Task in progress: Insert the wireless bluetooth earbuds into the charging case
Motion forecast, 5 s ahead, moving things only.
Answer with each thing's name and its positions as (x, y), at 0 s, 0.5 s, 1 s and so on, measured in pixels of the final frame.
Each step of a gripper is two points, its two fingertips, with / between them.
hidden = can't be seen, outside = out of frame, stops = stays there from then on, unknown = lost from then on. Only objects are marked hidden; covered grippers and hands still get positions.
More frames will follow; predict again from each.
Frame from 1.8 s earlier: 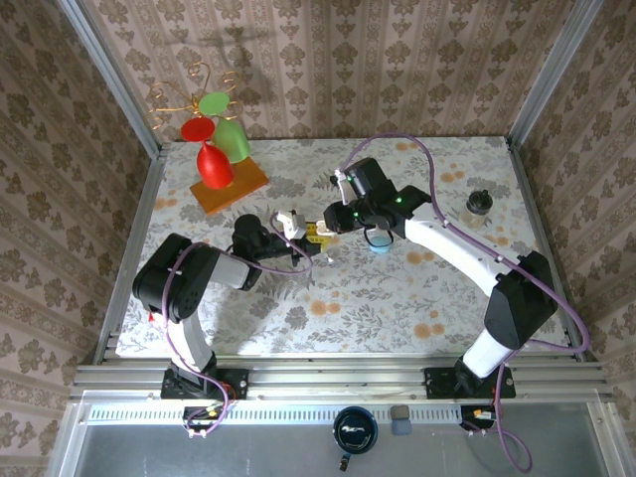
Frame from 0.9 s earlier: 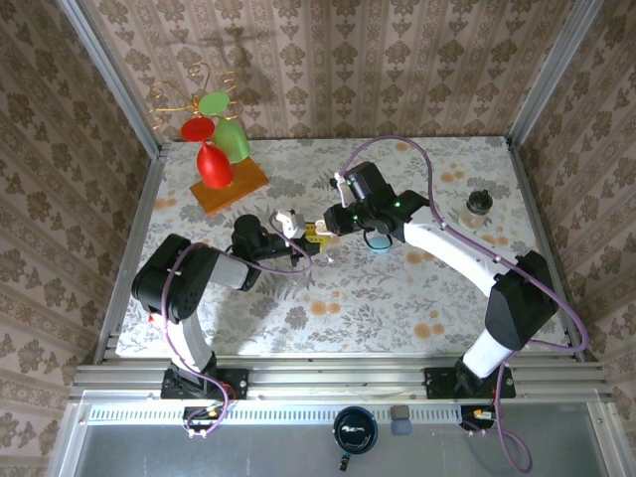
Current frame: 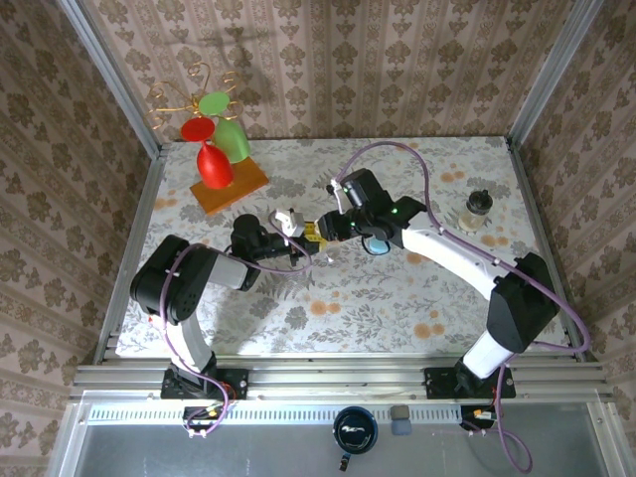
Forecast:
cream round charging case: (322, 227) (313, 222) (290, 209) (287, 207) (285, 205) (283, 205) (274, 206) (267, 206) (268, 207) (268, 208) (274, 209)
robot's left gripper: (327, 232)/(328, 236) (314, 225)/(316, 230) (294, 214)/(297, 218) (291, 212)/(295, 216) (290, 211)/(294, 215) (286, 209)/(290, 213) (274, 210)/(278, 214) stops
robot's right gripper: (323, 227)/(335, 223) (331, 225)/(348, 221) (330, 242)/(344, 242) (323, 256)/(336, 256) (314, 264)/(327, 264) (318, 255)/(332, 253) (323, 254)/(335, 249) (323, 258)/(334, 251) (327, 261)/(335, 254) stops

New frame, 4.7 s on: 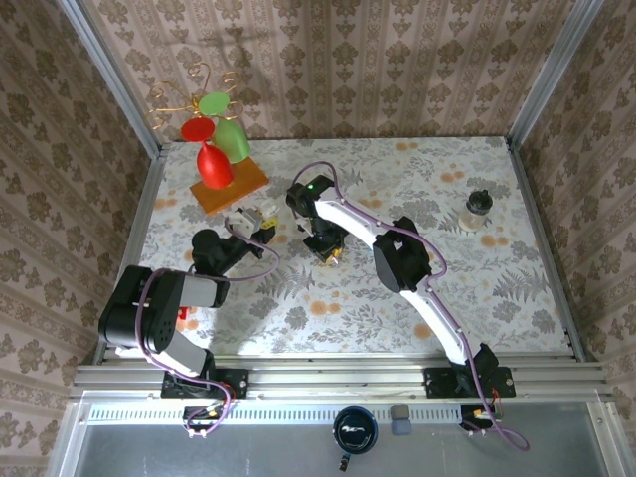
cream round charging case: (268, 208) (279, 209) (291, 211) (305, 212) (306, 213) (306, 213) (307, 213) (315, 224) (316, 229) (316, 234) (319, 244)
robot's left gripper: (272, 213)/(276, 217) (275, 216)/(279, 220) (292, 217)/(295, 221) (308, 217)/(311, 222) (310, 219)/(313, 223) (310, 218)/(313, 223) (310, 218)/(312, 223) (317, 224)/(320, 230) (317, 228)/(319, 233) (315, 228)/(318, 234) (326, 249)/(327, 255)
robot's right gripper: (329, 260)/(334, 256) (330, 245)/(335, 242) (326, 211)/(330, 209) (312, 204)/(316, 202) (303, 206)/(307, 203) (303, 213)/(307, 210) (299, 215)/(310, 207) (301, 192)/(316, 185) (307, 212)/(323, 205) (320, 221)/(335, 213) (331, 256)/(334, 237)

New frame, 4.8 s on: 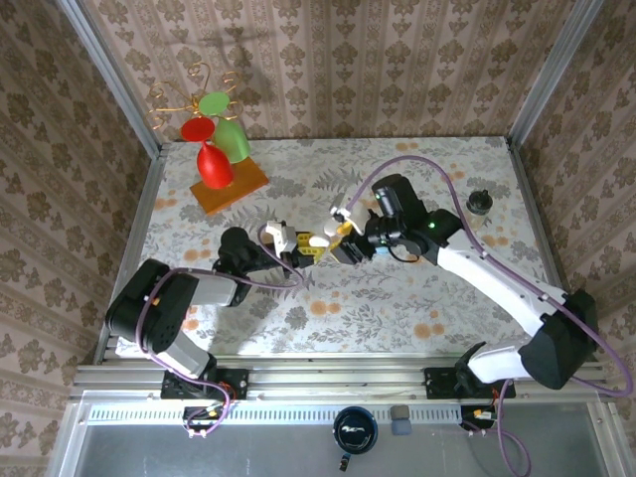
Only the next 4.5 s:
cream round charging case: (319, 241) (319, 247) (324, 241) (347, 229) (348, 251) (342, 260) stops
robot's left gripper: (323, 242)/(324, 248) (326, 250)/(327, 256) (318, 238)/(324, 266) (306, 237)/(319, 270) (305, 241)/(318, 274) (304, 242)/(317, 275) (264, 215)/(292, 240) (195, 232)/(231, 238) (187, 230)/(222, 229) (192, 225)/(226, 224)
robot's right gripper: (330, 248)/(338, 232) (326, 253)/(327, 241) (330, 244)/(331, 238) (354, 225)/(358, 223) (348, 251)/(352, 251) (340, 257)/(351, 258) (359, 216)/(387, 213) (414, 215)/(450, 213) (428, 221)/(462, 222) (425, 219)/(459, 219)

